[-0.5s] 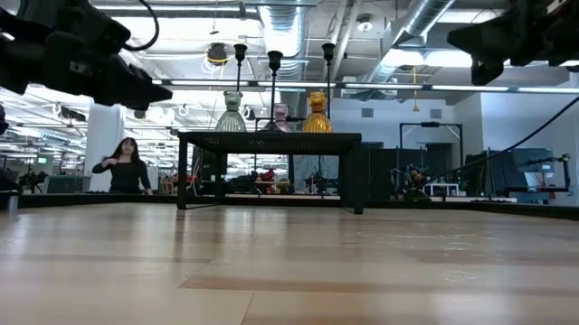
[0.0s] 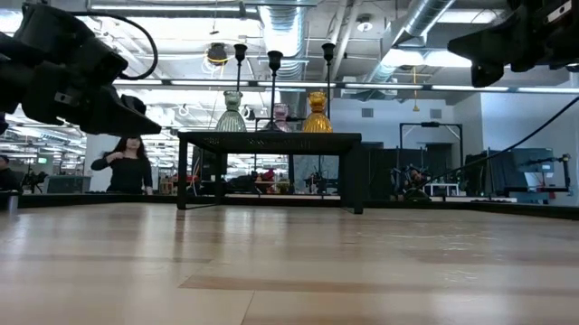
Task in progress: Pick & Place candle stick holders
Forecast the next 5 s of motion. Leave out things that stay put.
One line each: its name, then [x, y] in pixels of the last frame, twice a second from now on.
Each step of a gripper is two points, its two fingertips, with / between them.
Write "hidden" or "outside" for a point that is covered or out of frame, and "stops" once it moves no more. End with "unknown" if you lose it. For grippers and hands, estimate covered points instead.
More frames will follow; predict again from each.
robot's left gripper: [159, 133]/[159, 133] [159, 135]/[159, 135] [161, 127]/[161, 127] [159, 69]/[159, 68] [159, 59]/[159, 59] stops
robot's right gripper: [447, 45]/[447, 45] [450, 68]/[450, 68] [450, 68]/[450, 68] [460, 32]/[460, 32] [472, 7]/[472, 7] [470, 24]/[470, 24] [474, 85]/[474, 85] [474, 87]/[474, 87] [468, 92]/[468, 92] stops

